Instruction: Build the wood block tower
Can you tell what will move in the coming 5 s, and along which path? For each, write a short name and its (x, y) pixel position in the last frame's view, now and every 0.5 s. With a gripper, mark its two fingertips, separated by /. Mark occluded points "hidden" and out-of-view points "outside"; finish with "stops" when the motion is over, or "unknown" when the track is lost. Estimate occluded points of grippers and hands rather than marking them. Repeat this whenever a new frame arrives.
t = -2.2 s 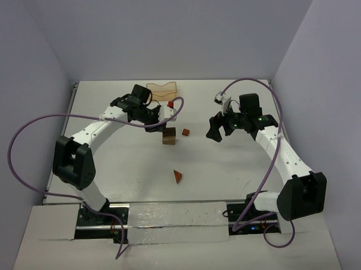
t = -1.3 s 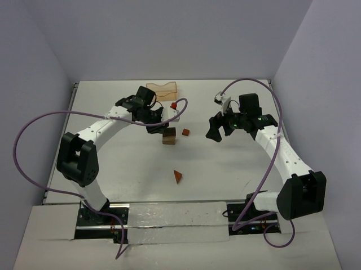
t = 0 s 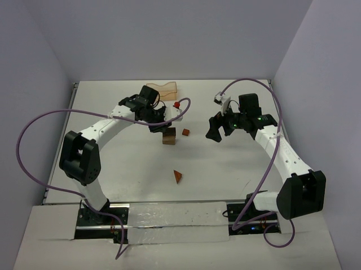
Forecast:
robot's left gripper: (165, 126)/(165, 132) (166, 126)/(166, 132) (166, 126)/(166, 132) (166, 121)/(167, 138) (159, 100)/(162, 119) (123, 95)/(132, 111) (121, 98)/(129, 112) stops
robot's right gripper: (206, 136)/(217, 124) (206, 136)/(217, 124) (206, 136)/(217, 125) (206, 136)/(216, 125) (204, 138)/(214, 126) (198, 140)/(203, 130) (188, 135)/(192, 126) (188, 131)/(191, 124) (187, 135)/(190, 128) (185, 134)/(188, 125) (184, 135)/(187, 128)

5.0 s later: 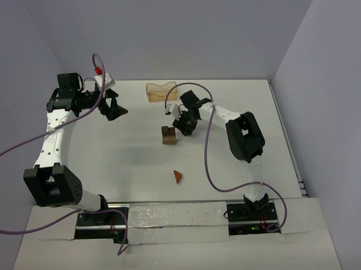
small red-orange cube: (186, 132) hidden hidden hidden (175, 126) (173, 128) stops
robot's left gripper: (119, 96)/(128, 110) (119, 97)/(128, 111) (119, 97)/(128, 112) (121, 104)/(130, 116) (124, 109)/(133, 120) stops
robot's right gripper: (184, 135)/(187, 128) (185, 134)/(187, 129) (191, 130)/(194, 125) (187, 118)/(189, 112) (176, 128)/(177, 121) (176, 131)/(176, 124) (175, 132)/(175, 125) (173, 132)/(173, 126) (173, 132)/(173, 126) (173, 134)/(172, 125) (172, 132)/(172, 120)

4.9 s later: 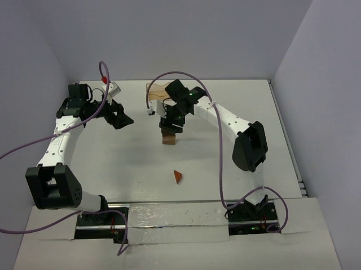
robot's left gripper: (124, 109)/(134, 121) (141, 120)/(145, 137) (180, 163)/(171, 179) (183, 171)/(173, 183) (183, 171)/(174, 182) (182, 173)/(176, 179) (183, 168)/(180, 174) (188, 149)/(186, 156) (185, 142)/(185, 149) (182, 144)/(181, 151) (183, 145)/(182, 153)
robot's right gripper: (172, 133)/(172, 121) (190, 124)/(197, 107) (209, 130)/(219, 122) (215, 131)/(223, 125) (214, 132)/(222, 126) (213, 132)/(220, 127) (212, 134)/(217, 130) (212, 138)/(214, 134) (202, 148)/(202, 145) (196, 146)/(196, 144) (185, 151)/(186, 149)

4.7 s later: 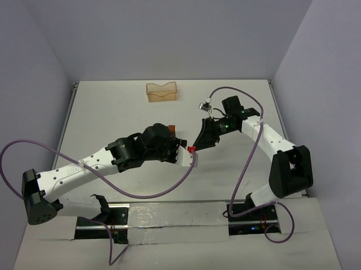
robot's left gripper: (183, 145)/(182, 153) (182, 144)/(181, 152) (180, 144)/(180, 152) (180, 145)/(179, 153) (179, 146)/(179, 153) (176, 138)/(176, 160) (129, 112)/(145, 129) (124, 121)/(141, 132) stops
robot's right gripper: (193, 149)/(192, 146) (183, 149)/(184, 147) (179, 147)/(180, 146) (177, 151)/(178, 149) (176, 152)/(177, 151) (187, 147)/(189, 144) (212, 141)/(215, 136) (210, 144)/(212, 138) (209, 143)/(210, 137) stops

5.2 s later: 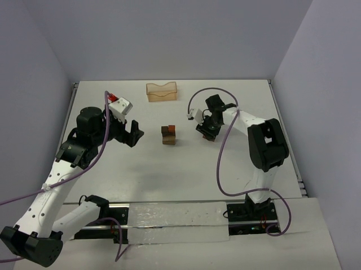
red-orange triangular block: (209, 138) (200, 122) (180, 117) (169, 125) (168, 127) stops
robot's left gripper: (127, 121)/(143, 132) (129, 121)/(144, 130) (123, 117)/(137, 123) (121, 115)/(134, 121) (120, 115)/(134, 120) (120, 114)/(134, 120) (118, 114)/(132, 119) stops
robot's right gripper: (208, 139)/(210, 133) (199, 123)/(201, 117) (176, 120)/(176, 113) (168, 124)/(168, 117) (168, 129)/(168, 123) (168, 130)/(168, 124) (168, 131)/(167, 124) (167, 131)/(167, 125) (168, 132)/(167, 125) (168, 133)/(167, 123) (165, 134)/(164, 117)

